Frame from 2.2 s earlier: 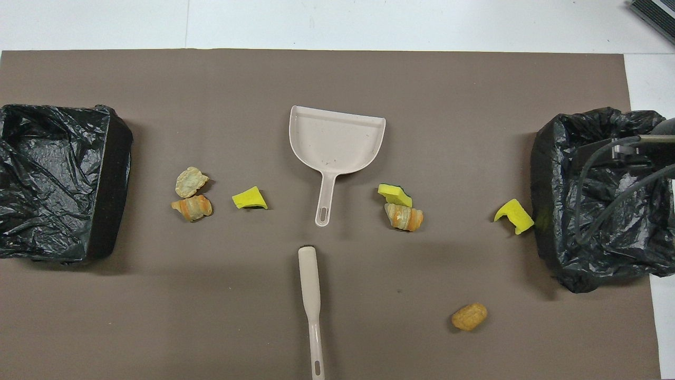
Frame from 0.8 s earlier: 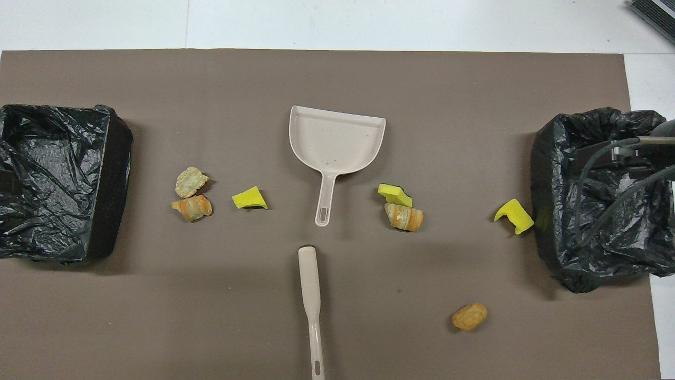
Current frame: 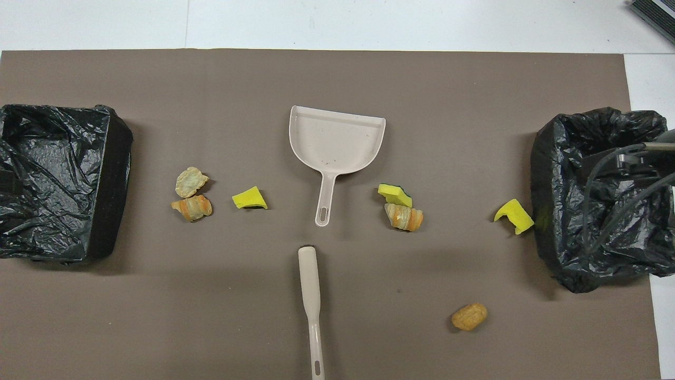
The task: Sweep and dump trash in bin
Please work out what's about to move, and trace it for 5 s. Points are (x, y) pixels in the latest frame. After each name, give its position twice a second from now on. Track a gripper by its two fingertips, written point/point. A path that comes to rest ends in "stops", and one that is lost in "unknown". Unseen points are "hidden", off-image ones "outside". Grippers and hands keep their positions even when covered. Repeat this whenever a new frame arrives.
beige dustpan: (336, 158) (336, 158) (336, 158) (336, 158) (336, 158) (336, 158) (336, 158) (339, 152) (346, 143) (346, 142) (349, 162)
beige hand brush: (311, 312) (311, 312) (311, 312) (311, 312) (311, 312) (311, 312) (285, 302) (213, 266) (146, 232) (138, 225) (173, 223)
small orange croissant: (192, 208) (192, 208) (192, 208) (192, 208) (192, 208) (192, 208) (192, 208) (192, 208) (192, 208) (192, 208) (207, 209)
robot's left gripper: (13, 186)/outside (76, 193)/(12, 193) (211, 282)/(152, 279) (305, 330)/(256, 331) (332, 340)/(291, 342) (322, 340)/(299, 341) (302, 342)/(291, 343) (218, 288)/(205, 291) (143, 251)/(130, 254) (144, 250)/(132, 253) (185, 247)/(173, 249)
robot's right gripper: (634, 181)/(579, 177) (546, 177)/(496, 177) (449, 171)/(405, 168) (386, 180)/(345, 173) (347, 192)/(309, 186) (342, 193)/(313, 188) (333, 191)/(318, 188) (333, 185)/(320, 184) (373, 176)/(360, 179) (388, 175)/(377, 183) (390, 178)/(384, 190)

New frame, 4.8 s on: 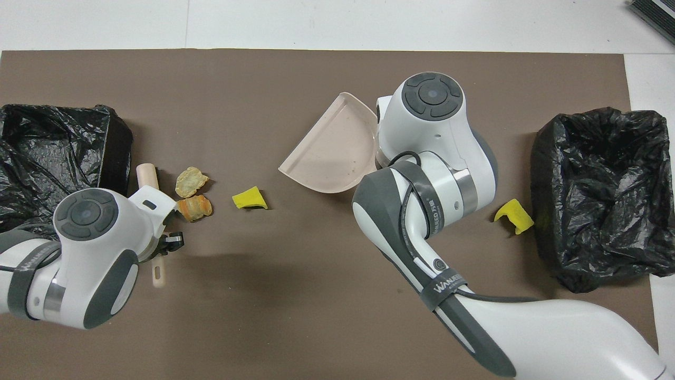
beige dustpan: (343, 148) (356, 181) (355, 197) (354, 204) (355, 203) (355, 203) (355, 203) (355, 203) (358, 202) (369, 182) (388, 149)
beige hand brush: (152, 225) (202, 222) (238, 232) (285, 246) (311, 246) (302, 248) (291, 282) (301, 318) (322, 339) (335, 344) (340, 344)
small croissant with pale underside: (191, 182) (221, 176) (257, 183) (303, 191) (329, 196) (328, 195) (328, 195) (328, 195) (330, 195) (341, 176) (361, 142)
small orange croissant: (192, 208) (227, 211) (262, 222) (304, 232) (330, 239) (331, 242) (331, 242) (331, 242) (333, 242) (344, 222) (363, 191)
yellow sponge scrap: (250, 198) (256, 198) (279, 201) (318, 210) (349, 217) (353, 218) (353, 218) (353, 218) (355, 218) (366, 200) (386, 170)
robot's left gripper: (163, 248)/(151, 250) (212, 245)/(201, 247) (241, 252)/(230, 253) (295, 276)/(284, 276) (331, 272)/(320, 273) (300, 254)/(288, 257) (295, 297)/(283, 300) (313, 349)/(302, 352) (334, 376)/(322, 379) outside (358, 378)/outside
robot's right gripper: (388, 177)/(379, 187) (399, 180)/(398, 193) (391, 190)/(392, 202) (391, 189)/(393, 202) (392, 189)/(394, 202) (392, 189)/(394, 202) (392, 189)/(394, 202) (392, 189)/(394, 202) (393, 189)/(394, 202) (407, 179)/(408, 192) (434, 146)/(433, 159)

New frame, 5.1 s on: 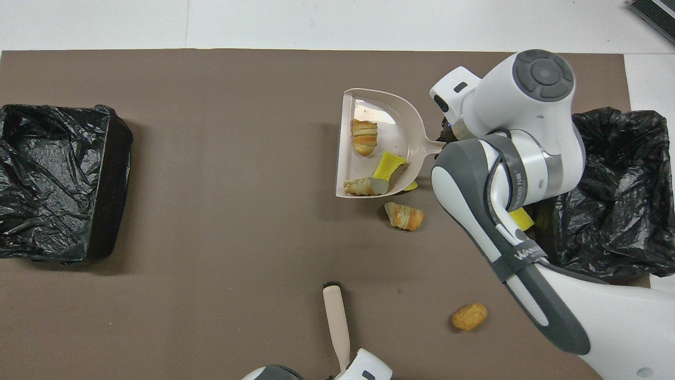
beige dustpan: (391, 144) (462, 134) (544, 137) (616, 152) (667, 180) (669, 187) (669, 190) hidden (670, 158) (644, 170) (586, 173)
small croissant with pale underside: (364, 137) (431, 128) (515, 130) (588, 144) (646, 171) (638, 182) (630, 188) (630, 188) (630, 188) hidden hidden
small orange croissant: (366, 187) (436, 178) (517, 179) (592, 197) (653, 228) (642, 244) (633, 251) (641, 244) (642, 242) hidden (642, 242)
yellow sponge scrap: (389, 166) (459, 157) (541, 161) (616, 176) (669, 203) (653, 209) (639, 211) (638, 212) (638, 212) hidden hidden
robot's left gripper: (359, 375)/(335, 379) (334, 294)/(290, 301) (229, 197)/(177, 194) (118, 154)/(55, 141) (72, 152)/(5, 141) (70, 139)/(4, 129) (74, 143)/(8, 132) stops
robot's right gripper: (439, 144)/(439, 157) (512, 135)/(512, 148) (598, 145)/(596, 158) outside outside outside outside outside outside outside (667, 172)/(665, 190)

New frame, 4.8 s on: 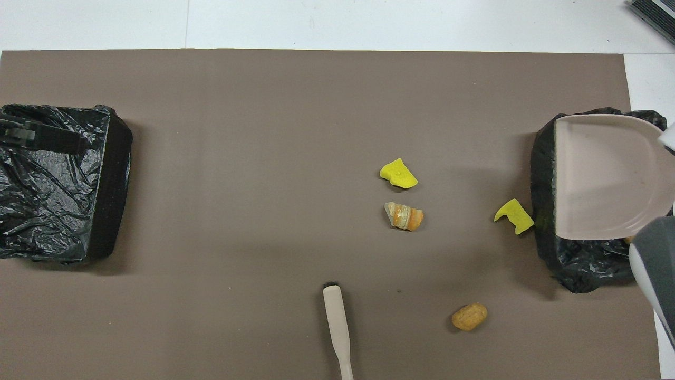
beige dustpan: (621, 177) (539, 168) (450, 155) (386, 156) (353, 163) (329, 169) stops
robot's left gripper: (76, 143)/(11, 132) (77, 144)/(11, 132) (77, 144)/(11, 132) (77, 144)/(11, 132) (77, 144)/(11, 132) (77, 144)/(11, 132) (77, 144)/(11, 132) (76, 147)/(11, 136) (152, 156)/(93, 147) (261, 178)/(211, 175) (326, 201)/(284, 200)
robot's right gripper: outside (608, 178)/(603, 194) (510, 191)/(500, 203) (418, 205)/(405, 210) (342, 210)/(329, 210) (339, 196)/(313, 195) (355, 199)/(314, 199) (368, 230)/(325, 232) (372, 263)/(329, 267) (368, 318)/(325, 323) (366, 370)/(328, 378)

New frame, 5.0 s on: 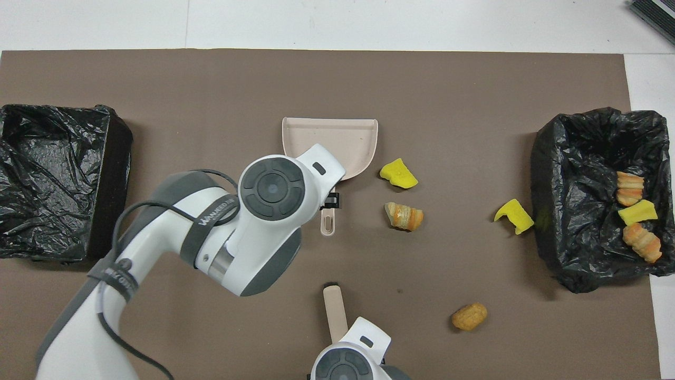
beige dustpan: (329, 169) (326, 168) (323, 167) (317, 164) (302, 152) (293, 155) (294, 168) (294, 183) (294, 196) (294, 206) (294, 212)
beige hand brush: (341, 344) (341, 344) (342, 344) (340, 342) (346, 326) (392, 283) hidden hidden hidden (469, 315) (452, 282)
golden brown nugget: (469, 317) (469, 317) (469, 317) (469, 317) (469, 317) hidden hidden hidden (469, 314) (458, 295) (445, 274)
robot's left gripper: (327, 201)/(284, 201) (342, 208)/(302, 208) (331, 207)/(317, 208) (325, 204)/(311, 205) (285, 199)/(272, 195) (251, 197)/(241, 188) (233, 196)/(227, 184) (234, 207)/(230, 194) (232, 214)/(230, 201) (234, 221)/(233, 208) (235, 224)/(234, 211)
robot's right gripper: (366, 370)/(328, 379) outside outside outside (355, 374)/(343, 375) (399, 325)/(386, 325) (464, 303)/(452, 300) (467, 372)/(455, 366) outside (461, 360)/(450, 354) (441, 302)/(430, 297)

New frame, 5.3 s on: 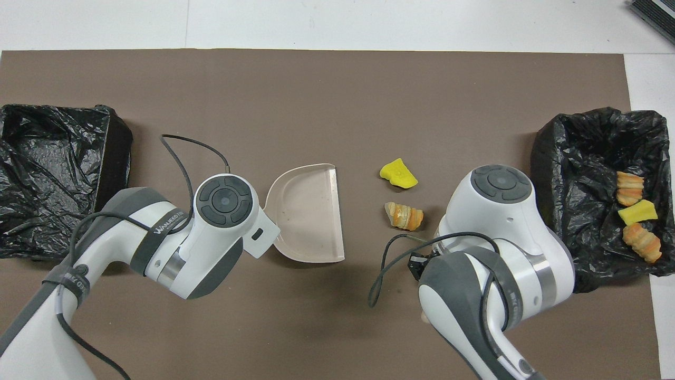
beige hand brush: (443, 264) (432, 308) hidden (392, 226) hidden hidden hidden (435, 238) (382, 236) (364, 241) (355, 244)
yellow sponge scrap: (399, 174) (399, 174) (399, 174) (396, 167) (394, 160) (394, 160) (394, 160) (393, 160) (366, 152) stops
small striped croissant: (404, 216) (404, 216) (403, 215) (391, 204) (382, 195) (382, 195) (382, 195) (376, 194) (321, 187) (299, 196) (289, 203)
golden brown nugget: hidden (436, 264) hidden hidden hidden hidden (442, 210) (410, 199) (348, 185) (325, 197) (313, 205)
robot's right gripper: (440, 295)/(429, 291) (427, 340)/(415, 334) (400, 326)/(390, 320) (376, 274)/(366, 269) (388, 245)/(377, 241) (440, 256)/(429, 253) (469, 289)/(458, 287) (433, 272)/(422, 271) (390, 268)/(380, 269) (358, 283)/(348, 286) (396, 266)/(386, 268)

